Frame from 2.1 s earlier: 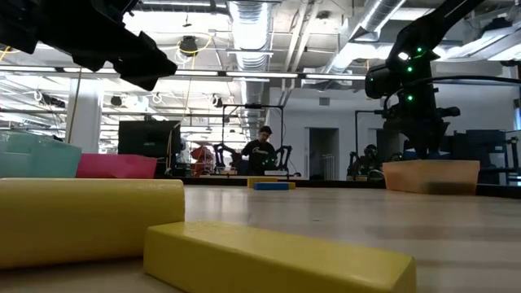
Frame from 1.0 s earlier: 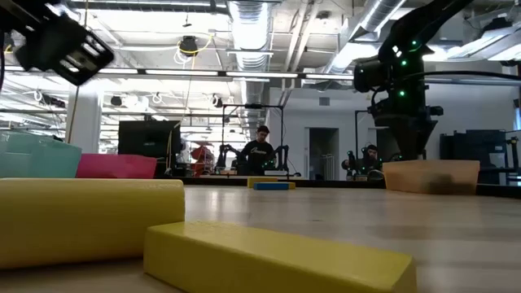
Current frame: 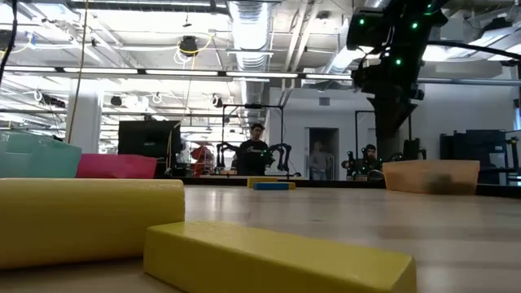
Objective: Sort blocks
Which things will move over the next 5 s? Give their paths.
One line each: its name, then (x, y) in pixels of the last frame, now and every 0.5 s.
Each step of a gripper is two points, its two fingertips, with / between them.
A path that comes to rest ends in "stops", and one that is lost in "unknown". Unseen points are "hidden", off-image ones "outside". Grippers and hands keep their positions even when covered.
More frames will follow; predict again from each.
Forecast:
red rectangular block: hidden hidden hidden hidden (103, 95) (133, 65) (171, 27) (196, 3) (205, 5) (207, 10) (209, 13)
robot's left gripper: outside outside outside outside (115, 99)/(108, 106) (191, 47)/(188, 50) outside outside outside outside outside
robot's right gripper: (378, 138)/(388, 136) (368, 133)/(378, 132) (363, 129)/(372, 129) (346, 111)/(352, 115) (325, 41)/(323, 59) (292, 91)/(292, 99) (232, 21)/(241, 41) (211, 9)/(223, 32) (183, 1)/(195, 21) (192, 33)/(194, 36) (214, 37)/(216, 40)

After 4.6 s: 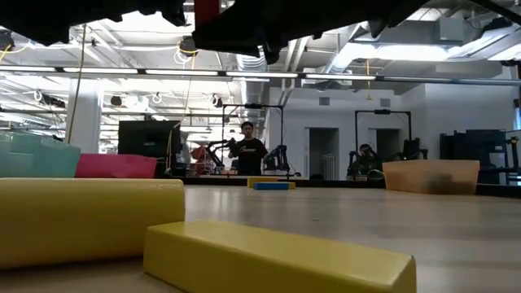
red rectangular block: (207, 11) (209, 14) (211, 16) (206, 19) (197, 29) (197, 28) (198, 33) (163, 75) (132, 115) (122, 145) hidden
robot's left gripper: outside outside (194, 17)/(188, 11) (189, 34)/(184, 30) (186, 42)/(180, 38) (181, 40)/(176, 37) (197, 34)/(194, 33) (165, 68)/(166, 70) (126, 107)/(127, 109) (106, 144)/(109, 148) (115, 133)/(122, 140)
robot's right gripper: (195, 37)/(198, 40) (217, 36)/(219, 39) (221, 39)/(223, 42) (222, 41)/(224, 44) (221, 34)/(222, 38) (222, 36)/(223, 40) (247, 80)/(251, 84) (270, 99)/(273, 101) (275, 90)/(276, 94) (278, 79)/(278, 85) (282, 65)/(280, 72)

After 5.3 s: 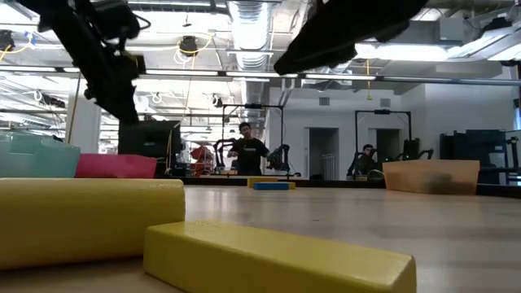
yellow cylinder block: (80, 223) (80, 223) (80, 223) (79, 223) (76, 222) (73, 220) (70, 217) (87, 78) (162, 48) (173, 56) (183, 64)
robot's left gripper: (129, 122)/(136, 123) (136, 107)/(137, 100) (140, 93)/(133, 79) (127, 98)/(113, 78) (115, 86)/(96, 60) (112, 85)/(92, 58) (112, 85)/(90, 59) (107, 65)/(78, 32) (145, 40)/(115, 0) (191, 51)/(169, 24) (192, 75)/(172, 56)
robot's right gripper: (286, 55)/(275, 71) (256, 35)/(228, 89) (209, 70)/(185, 121) (132, 163)/(147, 172) (103, 186)/(131, 187) (76, 259)/(102, 238) (99, 219)/(114, 208) (109, 84)/(123, 94) (171, 49)/(181, 59) (186, 54)/(195, 64) (197, 66)/(205, 74)

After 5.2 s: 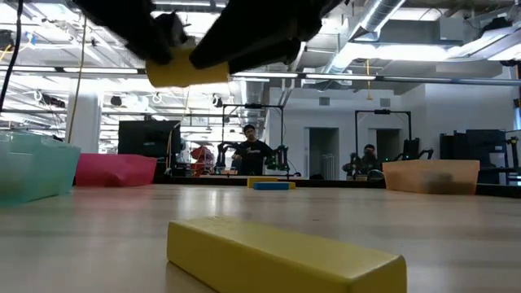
yellow cylinder block: (187, 67) (185, 57) (179, 70) (124, 88) (41, 103) (2, 106) hidden hidden hidden hidden hidden
robot's left gripper: (179, 84)/(156, 65) (187, 83)/(168, 63) (183, 86)/(171, 76) (134, 101)/(120, 97) (13, 93)/outside outside outside (19, 82)/outside (30, 28)/outside (35, 45)/outside outside
robot's right gripper: (196, 63)/(204, 72) (193, 54)/(202, 64) (199, 61)/(207, 72) (236, 91)/(245, 101) (287, 102)/(284, 112) (325, 66)/(308, 96) (359, 72)/(329, 101) (468, 166)/(429, 154) outside/(516, 133) outside (487, 186)/(459, 179)

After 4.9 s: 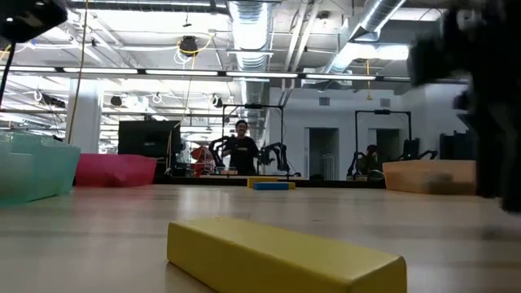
red arch block: hidden hidden hidden hidden hidden hidden hidden hidden hidden (145, 86) (144, 104)
robot's left gripper: outside outside outside outside outside outside outside outside outside (164, 81)/(157, 84) (181, 92)/(183, 95)
robot's right gripper: (510, 212)/(484, 193) outside/(414, 78) outside/(387, 52) outside/(385, 51) outside/(379, 48) outside/(383, 46) outside/(383, 46) outside/(381, 43) outside/(368, 37) outside/(347, 48) outside/(348, 51)

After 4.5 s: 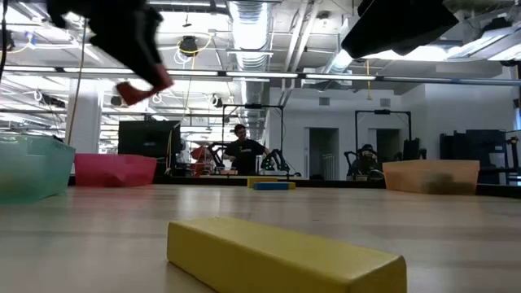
red arch block: (145, 86) (144, 104) (144, 122) (129, 142) hidden hidden hidden hidden hidden hidden hidden
robot's left gripper: (164, 81)/(157, 84) (181, 92)/(183, 95) (151, 114)/(155, 116) (136, 135)/(140, 137) (131, 140)/(139, 142) (146, 132)/(153, 130) (165, 102)/(167, 94) (196, 88)/(193, 75) (222, 129)/(221, 126) (243, 172)/(252, 170) (253, 186)/(262, 189)
robot's right gripper: outside/(347, 48) outside/(348, 51) (420, 8)/(362, 71) (369, 47)/(331, 103) (323, 56)/(298, 139) (383, 193)/(338, 203) outside/(486, 180) outside outside outside (517, 218)/(481, 194)

